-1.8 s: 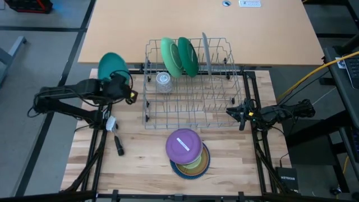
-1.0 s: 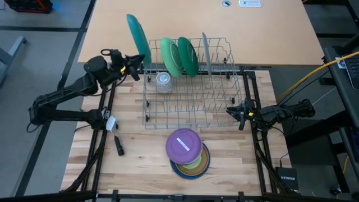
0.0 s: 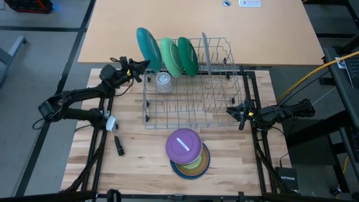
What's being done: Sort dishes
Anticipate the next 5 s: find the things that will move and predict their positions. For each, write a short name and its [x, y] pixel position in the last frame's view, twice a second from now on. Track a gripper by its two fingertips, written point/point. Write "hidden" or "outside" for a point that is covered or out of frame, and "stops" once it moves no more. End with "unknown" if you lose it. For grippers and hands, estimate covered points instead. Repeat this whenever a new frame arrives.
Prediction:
teal plate: [149, 49] [154, 51] [152, 54] [154, 54] [155, 55] [154, 56] [154, 57] stops
purple plate: [183, 146] [183, 146] [183, 146] [183, 146] [184, 147] [184, 149] [183, 150] [183, 152] [181, 153] stops
pale gray-green plate: [185, 147] [185, 147] [185, 147] [185, 147] [185, 147] [185, 149] [185, 151] [185, 152] [183, 153] stops
robot's left gripper: [151, 61]/[151, 61] [155, 62]/[155, 62] [156, 64]/[156, 64] [158, 67]/[158, 67] [159, 70]/[159, 70] [158, 72]/[158, 72] [158, 73]/[158, 74] [158, 76]/[159, 78] [157, 75]/[157, 76] [154, 74]/[155, 75] [156, 76]/[157, 77]

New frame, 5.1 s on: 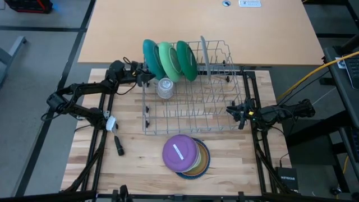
robot's left gripper: [156, 75]/[157, 76] [154, 75]/[155, 77] [147, 71]/[147, 72] [145, 73]/[142, 78] [145, 85]/[141, 94] [157, 101]/[155, 109] [170, 121]/[170, 132] [178, 143]/[179, 154] [182, 158]/[183, 169] [176, 157]/[178, 167] [170, 154]/[174, 162]
robot's right gripper: [226, 110]/[227, 108] [226, 110]/[227, 108] [226, 110]/[227, 108] [227, 109]/[227, 107] [227, 108]/[228, 106] [235, 103]/[235, 100] [217, 128]/[216, 125] [205, 141]/[204, 138] [204, 150]/[203, 148] [199, 153]/[198, 150] [199, 153]/[197, 150]

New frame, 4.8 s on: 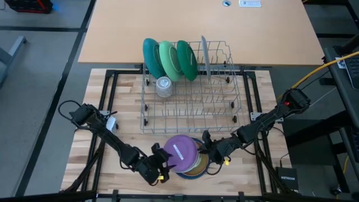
pale gray-green plate: [182, 154] [182, 154] [182, 154] [182, 154] [183, 154] [184, 154] [186, 155] [186, 157] [186, 157] [187, 158] [191, 163]
robot's left gripper: [173, 156]/[176, 165] [171, 152]/[175, 160] [173, 150]/[177, 158] [170, 155]/[173, 165] [160, 153]/[165, 160] [158, 146]/[164, 151] [162, 147]/[168, 151] [162, 148]/[169, 152] [163, 147]/[169, 151] [163, 148]/[169, 152] [166, 150]/[172, 154]
robot's right gripper: [199, 153]/[197, 150] [199, 152]/[197, 150] [199, 152]/[197, 150] [198, 149]/[197, 147] [198, 153]/[196, 150] [200, 152]/[198, 150] [198, 152]/[196, 150] [197, 153]/[195, 151] [195, 153]/[193, 152] [192, 152]/[190, 150] [190, 153]/[189, 151]

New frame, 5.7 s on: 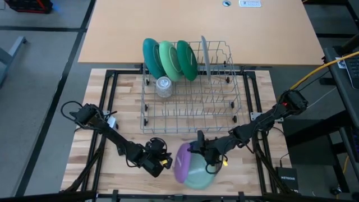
purple plate: [183, 163] [184, 161] [182, 159] [179, 158] [174, 141] [178, 117] [182, 96] [185, 73] [187, 70] stops
pale gray-green plate: [197, 170] [207, 179] stops
robot's left gripper: [168, 151]/[172, 154] [168, 151]/[170, 153] [168, 151]/[170, 153] [168, 153]/[169, 154] [162, 158]/[163, 158] [161, 151]/[161, 151] [161, 136]/[161, 137] [169, 122]/[169, 123] [171, 108]/[171, 108] [175, 91]/[174, 94] [175, 91]/[173, 93]
robot's right gripper: [188, 151]/[188, 151] [187, 147]/[187, 147] [185, 147]/[185, 147] [183, 143]/[183, 143] [184, 127]/[184, 127] [199, 101]/[199, 101] [202, 86]/[202, 86] [210, 68]/[210, 68] stops

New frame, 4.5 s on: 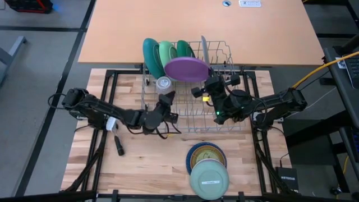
robot's left gripper: [175, 91]/[174, 94] [175, 91]/[173, 93] [176, 89]/[174, 91] [178, 86]/[178, 88] [179, 85]/[178, 87] [177, 76]/[175, 78] [179, 76]/[178, 77] stops

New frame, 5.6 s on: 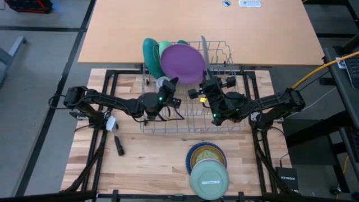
purple plate: [183, 64] [173, 62] [190, 76] [207, 89] [219, 95] [219, 97] [218, 96] [217, 95] [216, 94] [214, 94] [212, 94]
robot's left gripper: [178, 78]/[178, 78] [176, 80]/[176, 80] [190, 96]/[190, 96] [201, 95]/[201, 95] [219, 96]/[219, 96] [218, 95]/[218, 95] [217, 95]/[217, 95] [216, 95]/[217, 95] [214, 88]/[216, 88] [213, 93]/[215, 94] [214, 93]/[215, 94]
robot's right gripper: [204, 70]/[208, 69] [209, 65]/[216, 63] [237, 50]/[244, 47] [246, 46]/[254, 42] [247, 43]/[255, 39] [247, 43]/[254, 39] [239, 50]/[245, 45] [239, 51]/[245, 46] [239, 51]/[245, 46] [238, 52]/[244, 47] [238, 54]/[244, 49]

